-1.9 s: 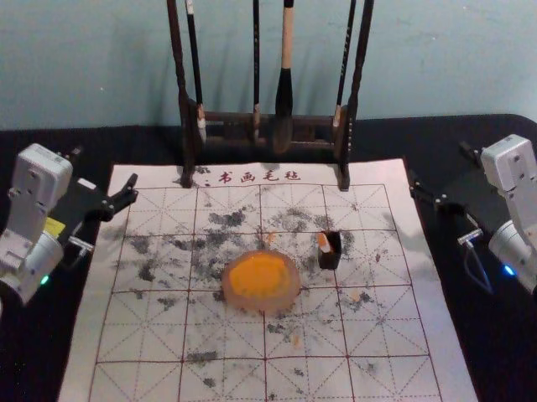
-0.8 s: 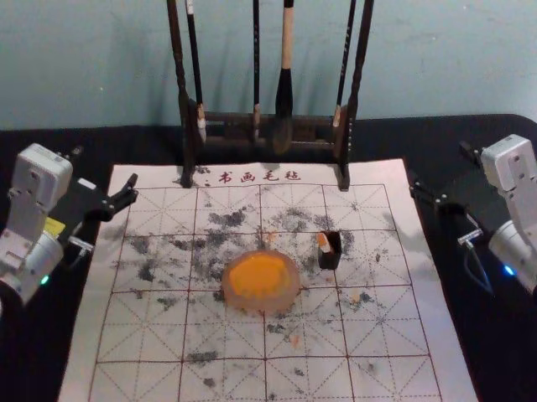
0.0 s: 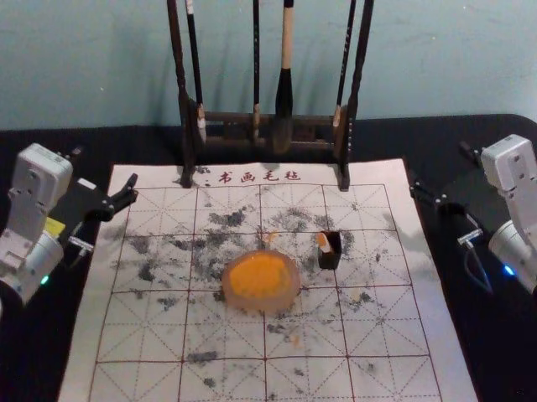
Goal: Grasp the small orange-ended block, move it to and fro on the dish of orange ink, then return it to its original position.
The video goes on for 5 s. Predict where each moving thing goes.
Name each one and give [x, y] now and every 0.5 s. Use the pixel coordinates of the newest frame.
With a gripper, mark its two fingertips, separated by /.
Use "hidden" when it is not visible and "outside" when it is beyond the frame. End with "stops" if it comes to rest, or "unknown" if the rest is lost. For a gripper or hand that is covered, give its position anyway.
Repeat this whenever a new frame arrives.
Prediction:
robot's right gripper: [412, 171]/[461, 144] [401, 193]/[449, 163] [370, 243]/[413, 205] [337, 272]/[377, 228] [314, 263]/[354, 221] [301, 247]/[341, 208] [302, 249]/[343, 210] [302, 253]/[343, 214] [303, 251]/[340, 215] [312, 242]/[332, 222] [321, 236]/[326, 231]

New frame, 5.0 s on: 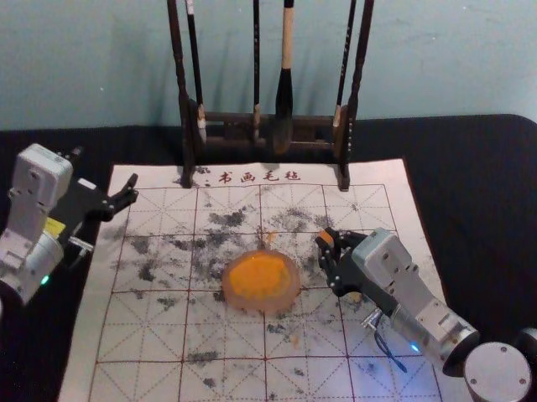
small orange ink block: [326, 245] [329, 239] [341, 218] [343, 203] [322, 204] [291, 222] [275, 239] [267, 246] [263, 250] stops
robot's right gripper: [321, 236]/[326, 231] [321, 236]/[326, 231] [335, 208]/[342, 203] [348, 189]/[355, 184] [323, 186]/[329, 181] [289, 210]/[293, 203] [271, 236]/[274, 229] [262, 236]/[266, 229] [258, 238]/[261, 231] stops

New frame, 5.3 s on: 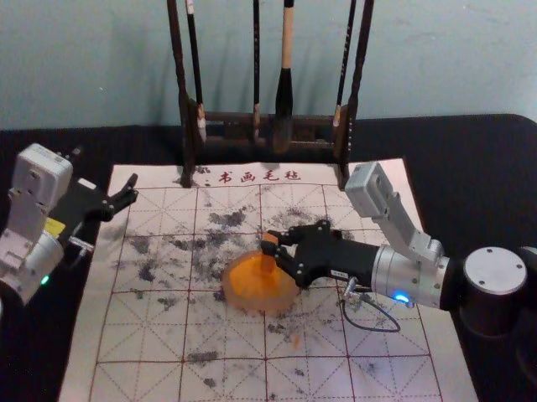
small orange ink block: [268, 253] [270, 261] [262, 268] [252, 266] [251, 256] [260, 250] [271, 252] [270, 263] [258, 271] [254, 267] [258, 256]
robot's right gripper: [264, 241]/[267, 235] [267, 249]/[271, 243] [258, 257]/[261, 250] [246, 255]/[250, 248] [245, 245]/[248, 239] [255, 236]/[259, 230] [269, 239]/[273, 232] [269, 248]/[273, 242] [253, 261]/[257, 254] [243, 254]/[247, 248] [248, 242]/[252, 236]

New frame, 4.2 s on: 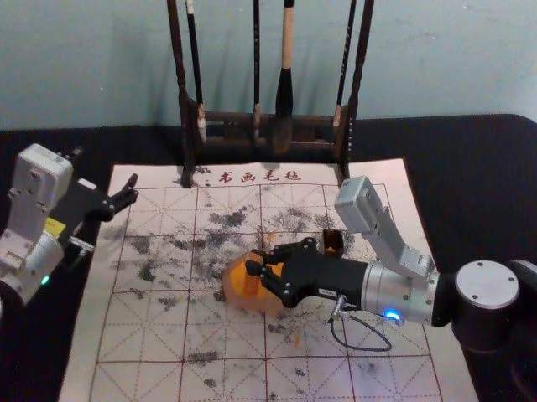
small orange ink block: [253, 273] [256, 263] [259, 252] [266, 249] [274, 253] [270, 263] [262, 268] [258, 261] [253, 254] [264, 239] [274, 224]
robot's right gripper: [248, 261]/[252, 254] [244, 249]/[248, 243] [252, 238]/[255, 232] [262, 236]/[266, 230] [271, 241]/[275, 235] [269, 252]/[272, 246] [254, 259]/[258, 252] [244, 249]/[248, 243] [249, 242]/[253, 236] [256, 238]/[260, 232] [262, 230]/[266, 223]

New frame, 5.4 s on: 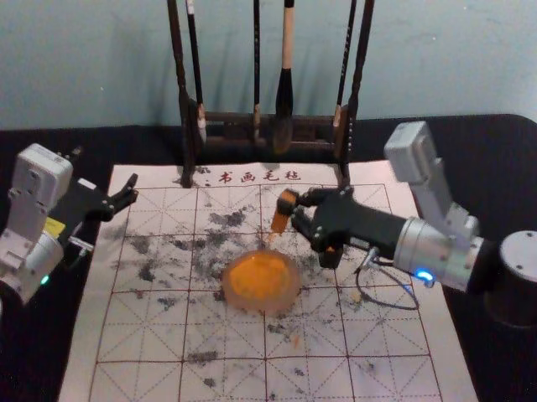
small orange ink block: [283, 212] [319, 212] [342, 216] [343, 224] [342, 224] [341, 225] [340, 226] [338, 232] [337, 240] [337, 243] [336, 244]
robot's right gripper: [279, 201]/[284, 195] [328, 180]/[334, 174] [343, 204]/[349, 199] [344, 208]/[350, 204] [341, 212]/[347, 207] [342, 208]/[348, 204] [340, 210]/[346, 206] [338, 217]/[343, 213] [335, 227]/[341, 223] stops

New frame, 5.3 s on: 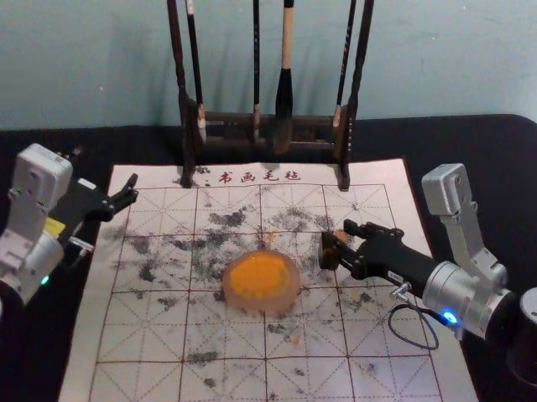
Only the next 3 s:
robot's right gripper: [329, 233]/[345, 223] [319, 239]/[353, 217] [321, 224]/[361, 198] [373, 215]/[420, 196] [375, 229]/[421, 210] stops

